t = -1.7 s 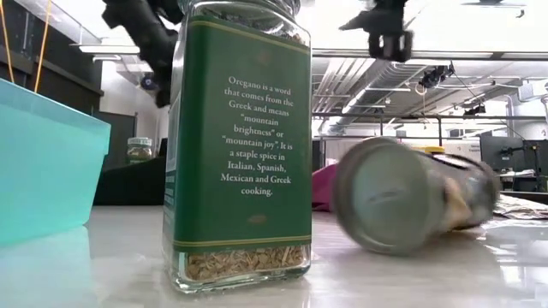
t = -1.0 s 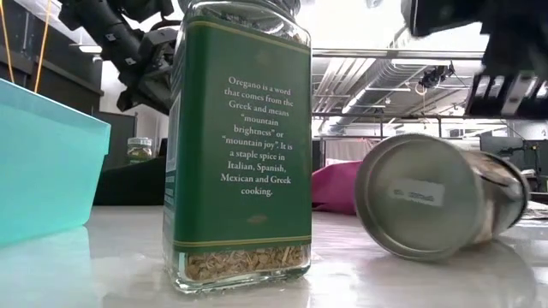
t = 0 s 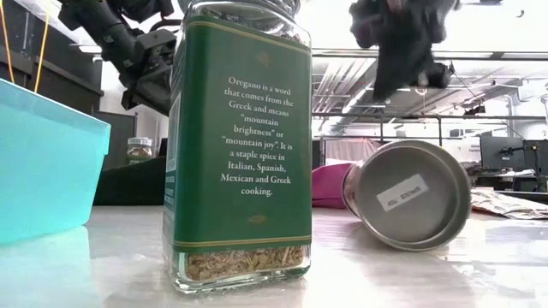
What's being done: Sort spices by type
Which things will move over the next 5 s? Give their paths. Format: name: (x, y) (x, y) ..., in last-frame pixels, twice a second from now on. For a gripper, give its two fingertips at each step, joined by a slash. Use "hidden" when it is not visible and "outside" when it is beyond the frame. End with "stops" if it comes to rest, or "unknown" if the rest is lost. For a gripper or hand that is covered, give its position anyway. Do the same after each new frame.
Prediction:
round spice jar with yellow lid: (406, 194) (407, 194) (408, 194) (408, 194) (406, 168) (401, 125) (395, 95) (386, 119) (384, 146) (388, 161) (391, 165)
robot's left gripper: (181, 119)/(181, 119) (179, 119)/(179, 119) (178, 117)/(178, 117) (178, 117)/(178, 117) (203, 96)/(203, 96) (253, 47)/(253, 46) (324, 49)/(333, 33) (307, 71)/(317, 54) (322, 98)/(329, 80) (333, 116)/(342, 100) (338, 114)/(346, 100)
robot's right gripper: (380, 103)/(380, 103) (375, 22)/(424, 73) (357, 99)/(463, 157) (348, 168)/(448, 212) (367, 199)/(427, 224) (369, 101)/(397, 116) (381, 95)/(398, 97) (361, 113)/(376, 119) (369, 142)/(387, 145) (376, 155)/(394, 155) (372, 155)/(398, 156)

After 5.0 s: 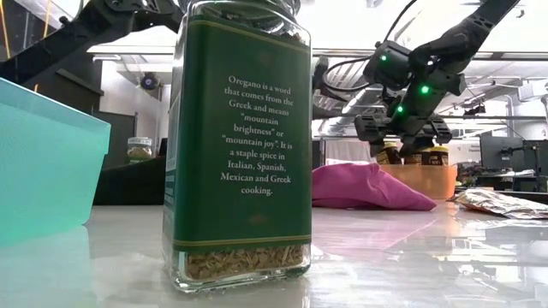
glass herb jar with silver lid: (140, 163) (140, 163) (140, 163) (140, 163) (140, 163) (140, 163) (140, 163) (140, 163) (140, 163) (142, 156) (136, 111)
robot's left gripper: (338, 114)/(346, 100) (331, 116)/(338, 103) (322, 109)/(327, 95) (322, 93)/(324, 81) (286, 66)/(286, 66) (194, 71)/(194, 70) (146, 113)/(150, 107) (140, 142)/(141, 138) (129, 163)/(129, 160) (137, 163)/(138, 162) (164, 109)/(162, 106)
robot's right gripper: (372, 155)/(398, 156) (369, 158)/(395, 160) (378, 137)/(404, 141) (363, 103)/(386, 114) (347, 84)/(364, 103) (345, 82)/(360, 103) (343, 80)/(355, 101) (344, 82)/(357, 104) (346, 86)/(359, 108) (346, 87)/(359, 108) (349, 92)/(363, 113)

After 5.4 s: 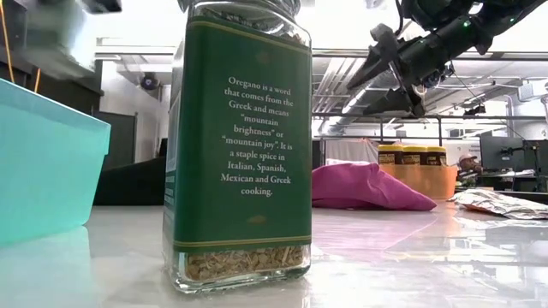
oregano jar with green label: (239, 139) (239, 139) (239, 139) (239, 139) (239, 139) (239, 139) (239, 139) (239, 139) (237, 139) (225, 140) (221, 140)
robot's left gripper: (73, 29)/(50, 7) outside outside outside outside outside (220, 23)/outside outside outside outside outside
robot's right gripper: (348, 89)/(362, 112) (341, 52)/(352, 86) (346, 36)/(358, 74) (346, 36)/(358, 75) (346, 37)/(358, 75) (348, 4)/(354, 51) outside/(356, 31) outside/(358, 39) outside/(360, 42) outside/(361, 45) outside/(362, 49)

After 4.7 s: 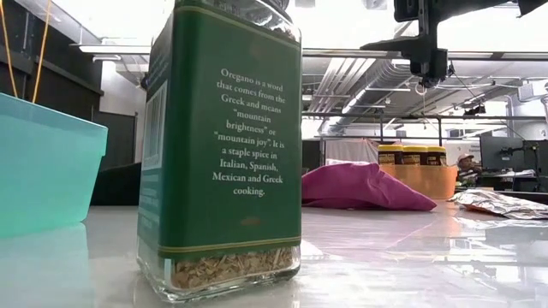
oregano jar with green label: (221, 140) (221, 140) (224, 141) (176, 35) hidden hidden hidden hidden hidden hidden hidden
silver foil packet: (503, 204) (503, 204) (503, 204) (503, 204) (503, 204) (503, 204) (503, 204) (503, 204) (503, 204) (488, 191) (463, 168)
robot's left gripper: outside (334, 50)/outside (303, 85)/(220, 63) outside outside outside outside (63, 44)/outside (221, 34)/(223, 7) (241, 27)/outside (238, 32)/(250, 8)
robot's right gripper: outside/(362, 47) outside/(363, 50) outside/(363, 51) (357, 5)/(365, 55) (359, 12)/(368, 61) (359, 12)/(368, 61) (359, 12)/(368, 61) (357, 54)/(376, 95) (453, 161)/(476, 173) (481, 194)/(478, 199) (470, 167)/(470, 167)

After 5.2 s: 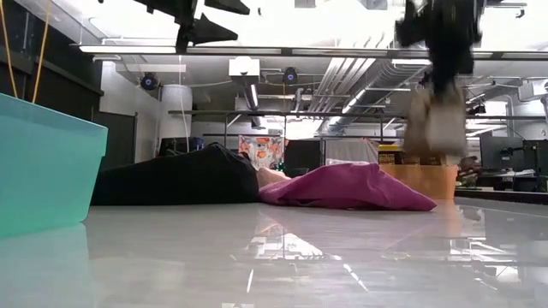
small brown wrapper: hidden hidden hidden hidden hidden hidden hidden (198, 122) (242, 60) (337, 13) (428, 13)
robot's left gripper: (239, 35)/(250, 13) (241, 41)/(250, 18) (241, 41)/(250, 19) (237, 46)/(247, 25) (157, 124)/(174, 120) (167, 169)/(158, 173) (168, 194)/(158, 198) (183, 148)/(183, 148) (264, 39)/(265, 39) outside outside
robot's right gripper: (440, 100)/(440, 101) outside outside outside (337, 29)/(347, 57) (323, 33)/(332, 65) (323, 33)/(332, 65) outside/(342, 33) outside/(417, 32) (417, 24)/(430, 48) outside/(463, 27)

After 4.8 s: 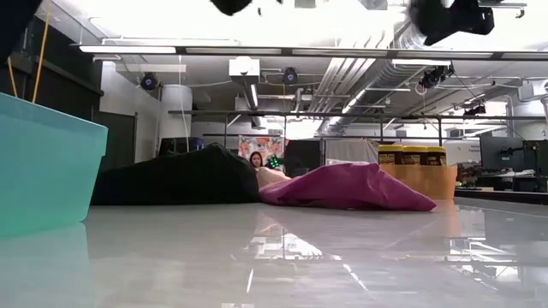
robot's left gripper: outside outside outside outside outside outside outside (160, 43)/(159, 43) (155, 60)/(155, 60) stops
robot's right gripper: (416, 20)/(426, 45) outside outside outside outside outside outside outside outside (365, 62)/(365, 62) (412, 80)/(412, 80)

